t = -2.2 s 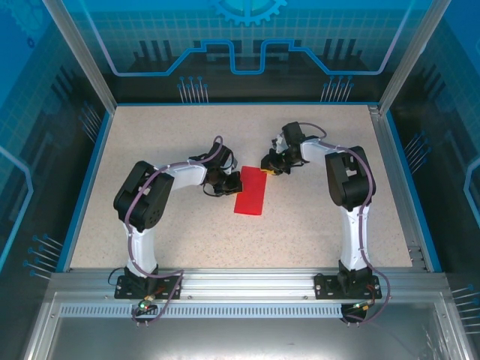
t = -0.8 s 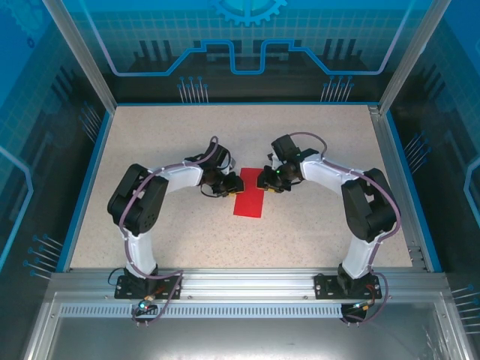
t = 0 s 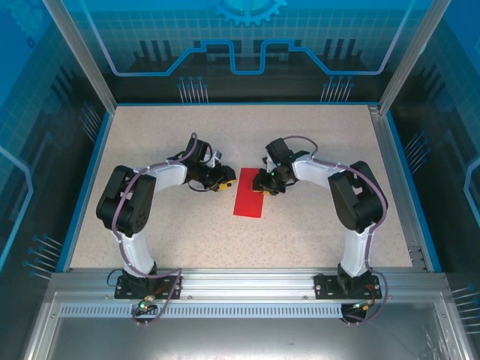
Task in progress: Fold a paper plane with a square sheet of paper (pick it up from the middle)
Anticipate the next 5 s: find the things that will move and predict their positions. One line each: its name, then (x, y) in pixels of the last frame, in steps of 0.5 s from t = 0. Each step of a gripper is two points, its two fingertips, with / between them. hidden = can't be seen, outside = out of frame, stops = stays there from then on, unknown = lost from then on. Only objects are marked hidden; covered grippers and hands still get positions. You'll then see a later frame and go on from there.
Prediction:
robot's left gripper: (230, 185)/(236, 180) (230, 186)/(237, 181) (229, 203)/(237, 197) (231, 206)/(239, 200) (234, 205)/(241, 199) (238, 199)/(244, 193) (241, 194)/(245, 191) stops
robot's right gripper: (255, 190)/(261, 192) (257, 196)/(263, 198) (257, 196)/(263, 198) (258, 196)/(263, 197) (258, 196)/(263, 197) (258, 196)/(263, 198) (257, 195)/(263, 197) (255, 189)/(264, 191) (237, 210)/(251, 203) (234, 209)/(244, 202) (240, 207)/(245, 203)

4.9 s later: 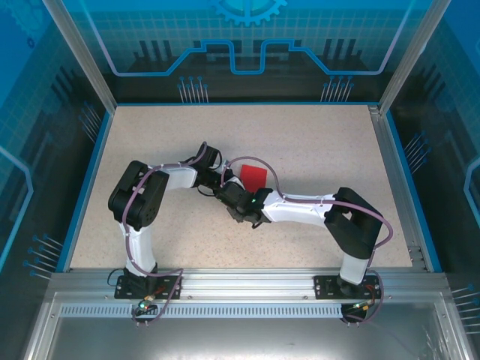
robot's left gripper: (243, 192)/(244, 190) (243, 192)/(244, 191) (243, 192)/(244, 190) (238, 190)/(245, 183) (234, 193)/(237, 191) (241, 209)/(242, 208) (238, 211)/(239, 210) (235, 209)/(236, 209) stops
robot's right gripper: (239, 207)/(245, 203) (240, 208)/(246, 204) (241, 206)/(243, 205) (251, 201)/(252, 200) (261, 199)/(262, 199) (262, 202)/(263, 201) (260, 199)/(261, 198) stops

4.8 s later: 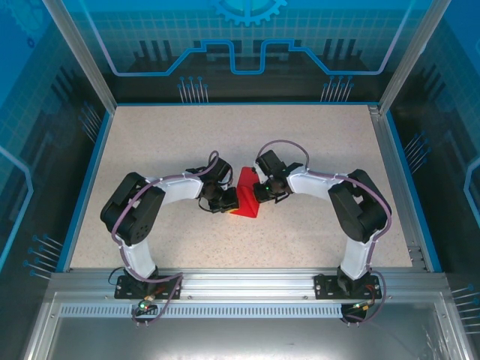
robot's left gripper: (234, 209)/(236, 209) (234, 209)/(236, 209) (234, 209)/(236, 209) (235, 209)/(236, 209) (234, 209)/(236, 209) (234, 209)/(236, 209) (234, 207)/(236, 206) (243, 189)/(243, 188) (248, 187)/(248, 187) (246, 194)/(246, 193) (246, 194)/(246, 193)

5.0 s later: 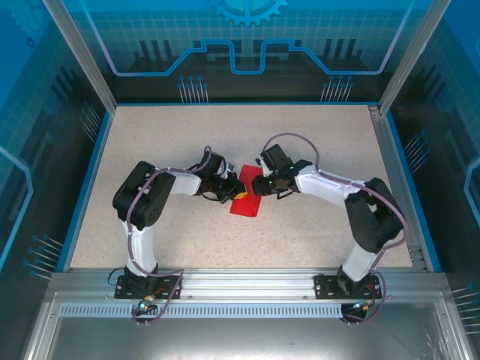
robot's right gripper: (256, 189)/(264, 188) (243, 199)/(244, 199) (245, 205)/(245, 205) (247, 206)/(248, 206) (249, 206)/(249, 206) (250, 210)/(251, 210) (253, 212)/(254, 212) (247, 205)/(248, 205) (251, 211)/(253, 211) (253, 213)/(254, 214) (254, 215)/(256, 215)

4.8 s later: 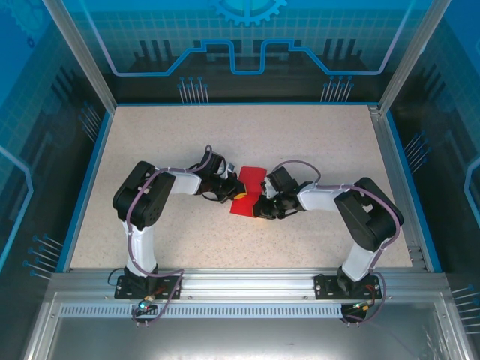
robot's left gripper: (246, 194)/(246, 194) (246, 194)/(246, 194) (245, 194)/(246, 194) (242, 191)/(242, 191) (236, 184)/(236, 184) (244, 188)/(244, 188) (243, 197)/(243, 197) stops
robot's right gripper: (254, 215)/(256, 215) (253, 210)/(255, 210) (252, 211)/(253, 211) (252, 211)/(253, 211) (253, 211)/(254, 211) (252, 211)/(254, 211) (251, 207)/(252, 208) (244, 197)/(245, 198) (248, 205)/(249, 206) (244, 200)/(245, 200) (245, 201)/(246, 201)

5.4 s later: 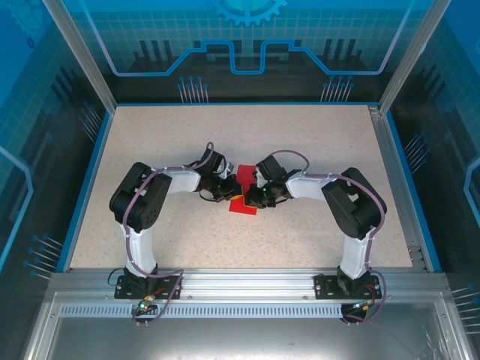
robot's left gripper: (242, 196)/(242, 195) (242, 196)/(242, 196) (242, 196)/(242, 196) (242, 196)/(242, 196) (242, 195)/(242, 195) (234, 184)/(234, 183) (242, 188)/(242, 188) (242, 196)/(242, 196) stops
robot's right gripper: (246, 204)/(247, 205) (250, 211)/(251, 211) (251, 213)/(252, 213) (250, 209)/(252, 210) (249, 208)/(249, 208) (248, 208)/(249, 208) (248, 207)/(249, 208) (245, 201)/(246, 202) (245, 201)/(247, 202) (256, 192)/(263, 195) (255, 194)/(261, 197)

